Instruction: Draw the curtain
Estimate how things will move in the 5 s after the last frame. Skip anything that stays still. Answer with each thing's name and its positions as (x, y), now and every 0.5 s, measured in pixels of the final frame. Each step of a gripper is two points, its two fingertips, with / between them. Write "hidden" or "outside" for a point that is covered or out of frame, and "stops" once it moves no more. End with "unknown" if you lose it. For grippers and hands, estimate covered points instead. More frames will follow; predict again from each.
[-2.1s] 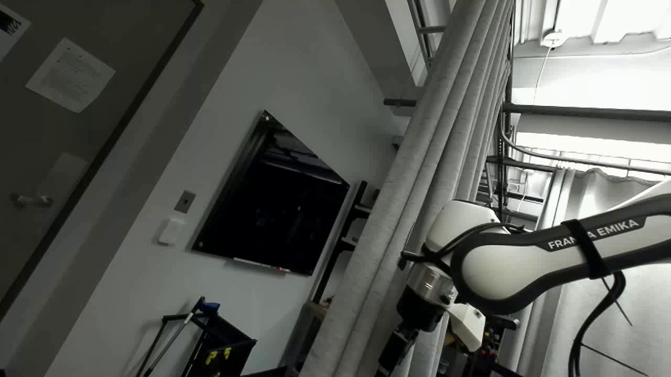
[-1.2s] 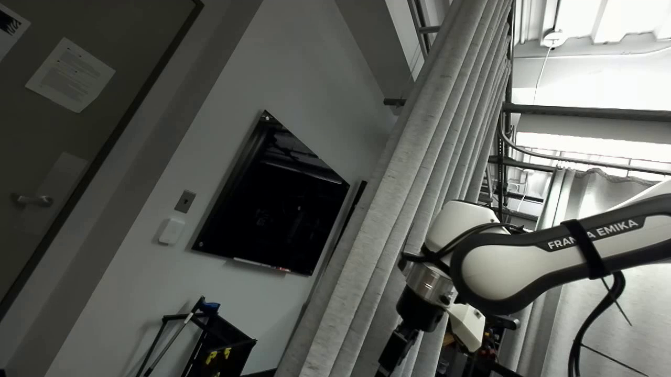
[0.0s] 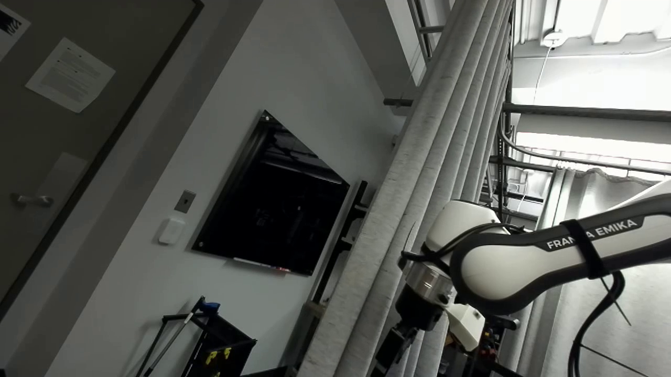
light grey curtain: (425, 188) (423, 188) (421, 189) (418, 190) (417, 191) (420, 191) (424, 191) (422, 191) (418, 192) (416, 193) (412, 193)
gripper: (394, 359)/outside (381, 341)/(357, 350) (379, 345)/(352, 351) (389, 351)/(359, 354) (392, 327)/(359, 325) (406, 278)/(374, 275) (415, 252)/(386, 248) (412, 229)/(383, 224) (417, 203)/(393, 198) (405, 206)/(397, 204) (397, 204)/(397, 204)

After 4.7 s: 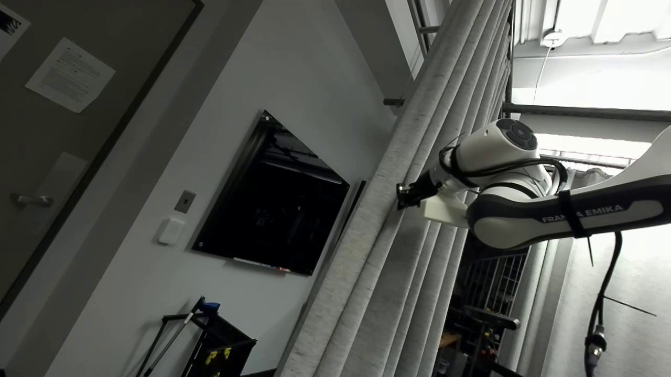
light grey curtain: (415, 193) (409, 193) (390, 196) (354, 202) (328, 206) (318, 203) (304, 199) (279, 195) (253, 188) (229, 180) (217, 177)
gripper: (401, 206)/(400, 206) (387, 200)/(387, 200) (345, 167)/(344, 167) (312, 128)/(311, 128) (282, 99)/(281, 99) (268, 84)/(267, 84) (243, 51)/(242, 51) (216, 18)/(215, 18) outside outside outside

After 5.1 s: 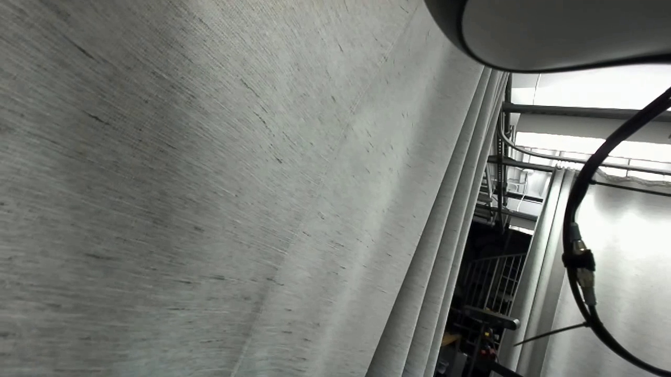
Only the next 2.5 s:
light grey curtain: (215, 176) (221, 176) (239, 183) (277, 186) (314, 190) (349, 193)

